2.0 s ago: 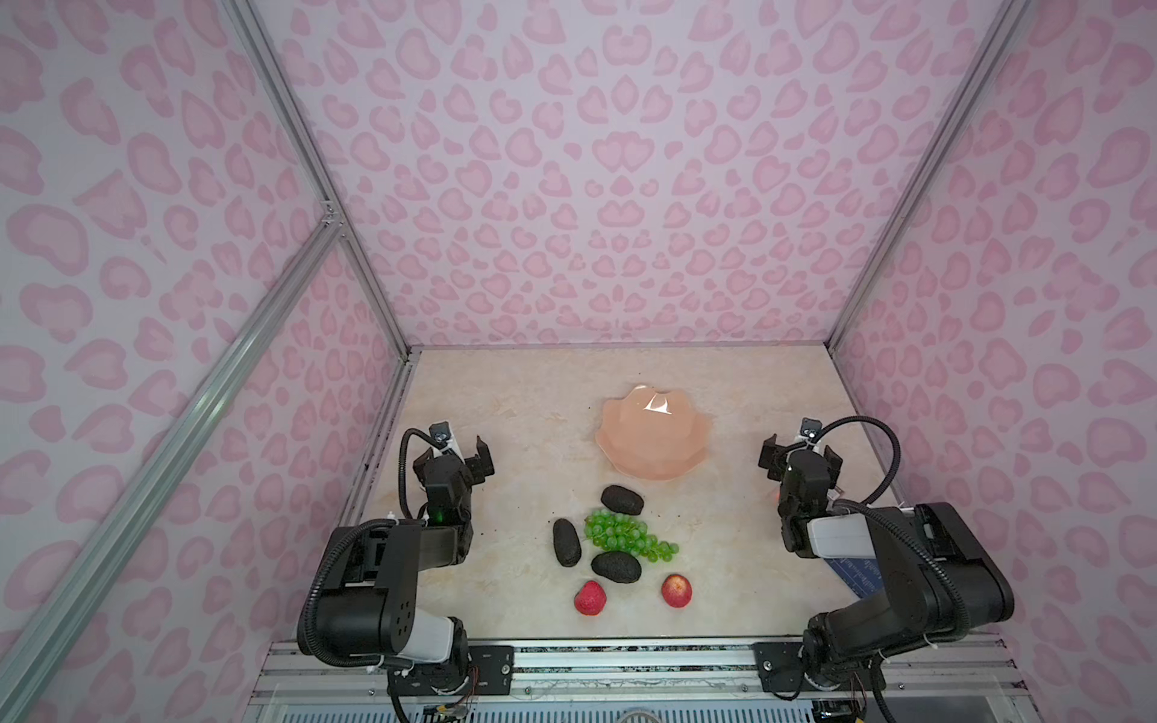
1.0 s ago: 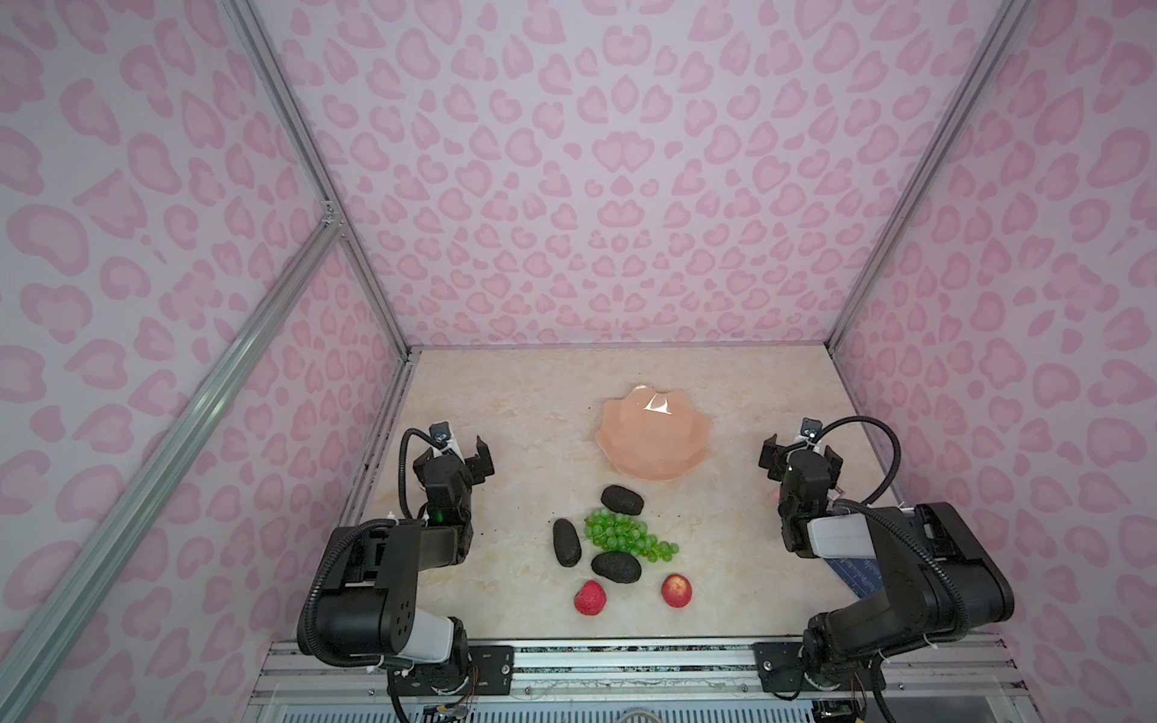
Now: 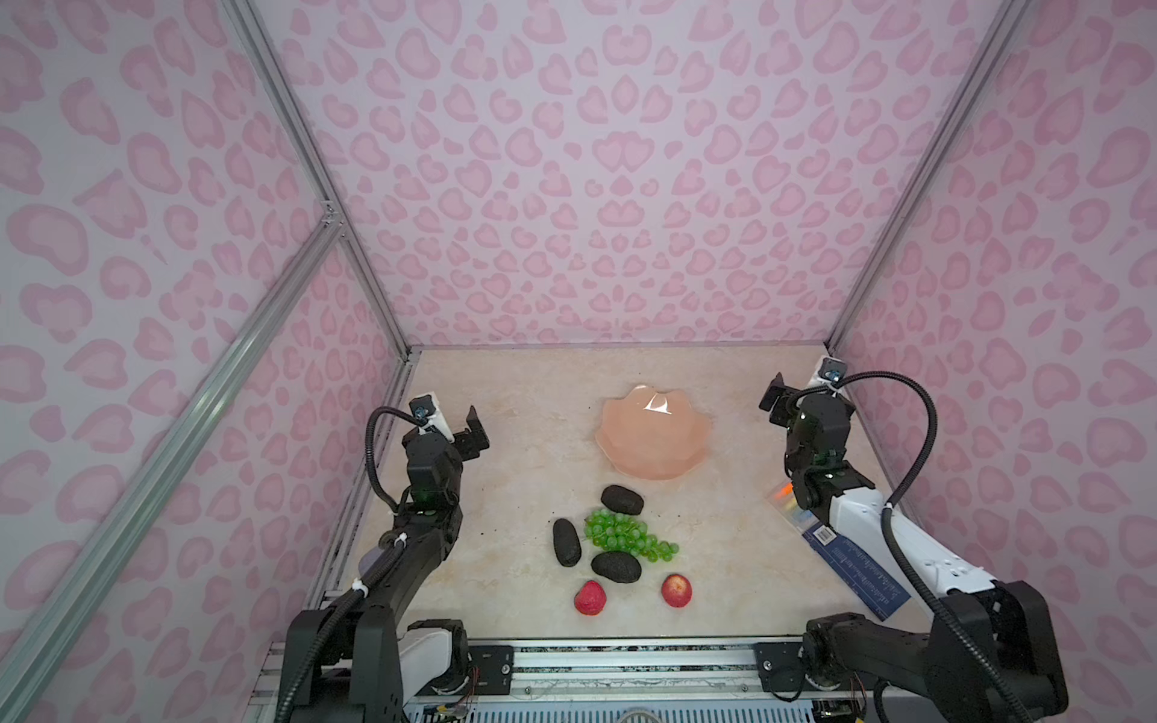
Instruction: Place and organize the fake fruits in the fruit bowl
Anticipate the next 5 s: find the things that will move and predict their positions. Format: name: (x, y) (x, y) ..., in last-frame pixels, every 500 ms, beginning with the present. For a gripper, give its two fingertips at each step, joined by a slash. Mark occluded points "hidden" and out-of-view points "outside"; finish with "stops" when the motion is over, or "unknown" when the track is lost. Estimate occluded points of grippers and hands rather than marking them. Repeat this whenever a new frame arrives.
red-yellow apple: (676, 589) (676, 589) hidden hidden hidden hidden hidden (647, 428) stops
dark avocado: (566, 542) (566, 542) (566, 542) (566, 542) (566, 542) (566, 542) (566, 542) (566, 542) (564, 542) (586, 504) (610, 460)
robot's left gripper: (428, 420)/(474, 409) (437, 418)/(480, 404) (445, 425)/(487, 411) (445, 427)/(487, 414) (450, 436)/(491, 421) (488, 477)/(527, 467) (516, 501)/(553, 495) (538, 529)/(573, 527) (552, 536)/(574, 536) (567, 479)/(588, 481) (613, 429)/(632, 434)
robot's right gripper: (778, 377)/(829, 392) (686, 504)/(724, 497) (659, 582)/(695, 571) (665, 578)/(683, 573) (666, 458)/(685, 456) (639, 429)/(655, 425) (629, 425)/(659, 418) (654, 409)/(693, 406) (669, 416)/(709, 414) (680, 413)/(720, 414) (702, 426)/(744, 429)

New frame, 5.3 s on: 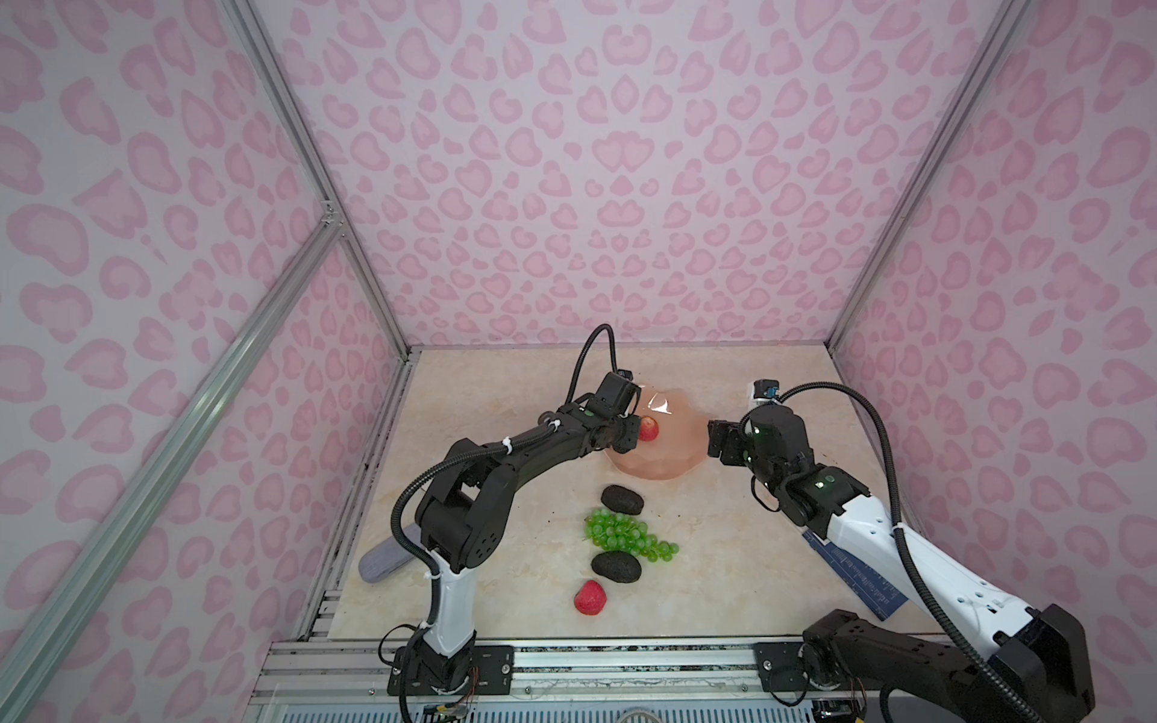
red-yellow apple: (647, 428) (666, 427) hidden (680, 427) (680, 427) (680, 427) (680, 427) (680, 427) hidden hidden hidden
dark avocado: (625, 434) (643, 434) (654, 432) (654, 432) (654, 432) (654, 432) (654, 432) (654, 432) hidden hidden hidden
dark avocado: (616, 568) (616, 568) (616, 568) (616, 568) (616, 568) (610, 568) (609, 534) (623, 485) (647, 438) (638, 443) (638, 443)
robot's left gripper: (618, 426)/(636, 430) (616, 407)/(641, 412) (553, 391)/(585, 396) (473, 438)/(523, 434) (465, 447)/(517, 440) (463, 450)/(514, 444) (462, 452)/(513, 445) (464, 453)/(515, 447) (506, 475)/(546, 477) (542, 542)/(578, 550) (559, 572)/(594, 584)
robot's right gripper: (710, 424)/(752, 427) (711, 424)/(753, 428) (656, 469)/(690, 456) (618, 566)/(636, 540) (612, 582)/(626, 558) (597, 573)/(613, 549) (594, 563)/(604, 548) (630, 472)/(644, 463) (641, 434)/(655, 428) (629, 443)/(648, 435) (632, 426)/(658, 417)

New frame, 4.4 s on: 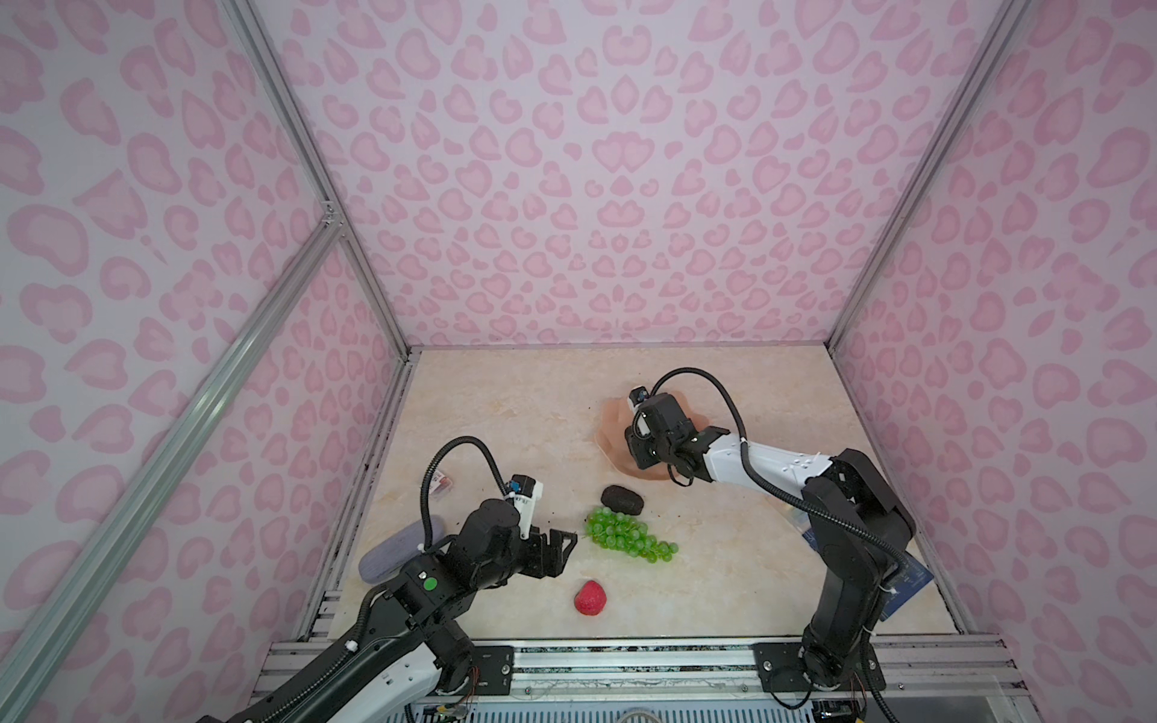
red apple: (589, 598) (590, 598) (591, 597) (594, 583) (609, 495) hidden hidden (616, 434) stops
robot's left gripper: (540, 531)/(576, 538) (556, 569)/(592, 582) (569, 582)/(599, 594) (583, 583)/(602, 591) (600, 468)/(621, 477) (614, 421)/(632, 429) (616, 423)/(636, 432) (612, 397)/(641, 409) (540, 396)/(581, 406) (478, 442)/(528, 446) (469, 446)/(520, 448)
robot's right gripper: (631, 444)/(647, 436) (629, 430)/(653, 421) (654, 428)/(685, 421) (666, 428)/(698, 422) (683, 428)/(716, 425) (713, 443)/(753, 444) (722, 446)/(765, 448) (721, 447)/(762, 448) (650, 476)/(676, 463) (614, 492)/(632, 480) (609, 496)/(628, 483)

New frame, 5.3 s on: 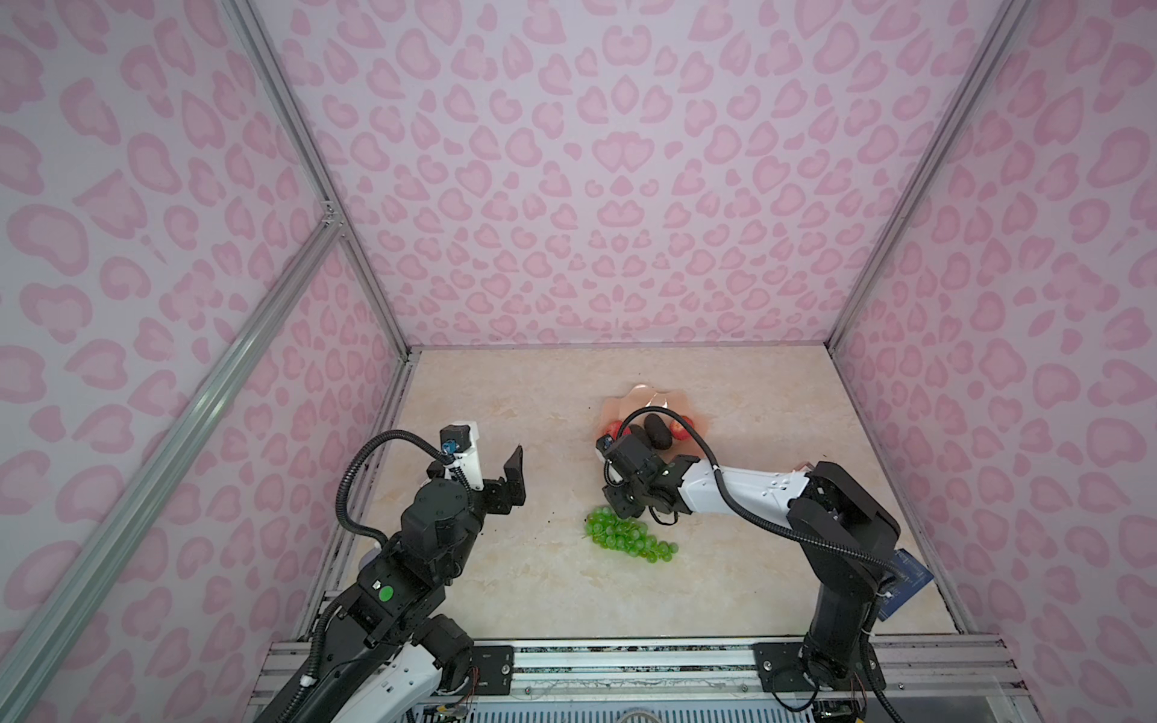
dark avocado: (622, 499) (618, 495) (643, 467) (660, 454) stops
green grape bunch: (627, 535) (627, 535) (627, 535) (627, 535) (627, 535) (627, 535) (627, 535) (627, 531) (624, 499) (663, 418) (653, 418)
robot's left gripper: (469, 446)/(520, 448) (467, 447)/(519, 449) (468, 448)/(519, 450) (476, 448)/(527, 453) (530, 452)/(573, 473) (549, 477)/(585, 508) (552, 482)/(587, 512) (553, 482)/(588, 512) (554, 483)/(589, 513) (560, 479)/(594, 509) (563, 476)/(597, 506)
robot's right gripper: (608, 498)/(627, 485) (606, 491)/(618, 482) (634, 452)/(648, 443) (650, 448)/(663, 439) (643, 449)/(666, 433) (616, 527)/(639, 496) (605, 549)/(627, 517) (608, 534)/(617, 522) (606, 496)/(613, 488) (645, 412)/(654, 408) (633, 413)/(653, 405)

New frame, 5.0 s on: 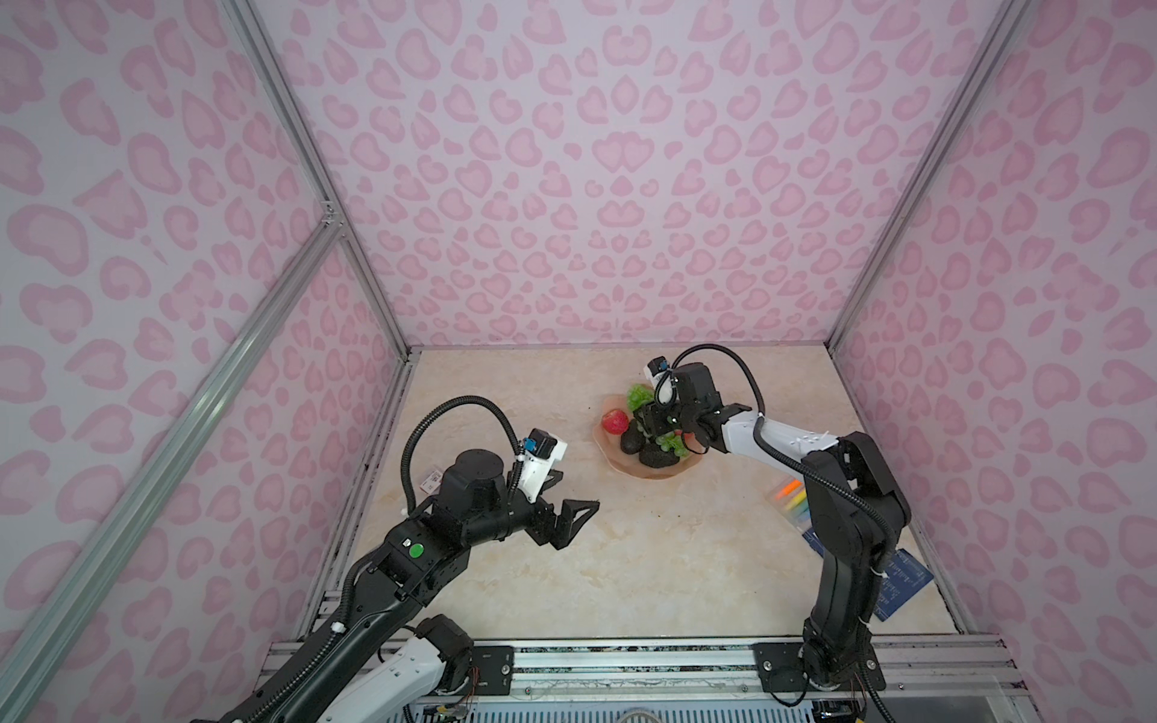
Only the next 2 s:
robot's left gripper: (563, 476)/(597, 506) (556, 467)/(593, 494) (488, 431)/(539, 433) (427, 462)/(474, 448) (430, 452)/(475, 441)
robot's right gripper: (633, 413)/(653, 405) (636, 405)/(672, 391) (736, 437)/(785, 435) (784, 456)/(835, 468) (763, 448)/(811, 454)

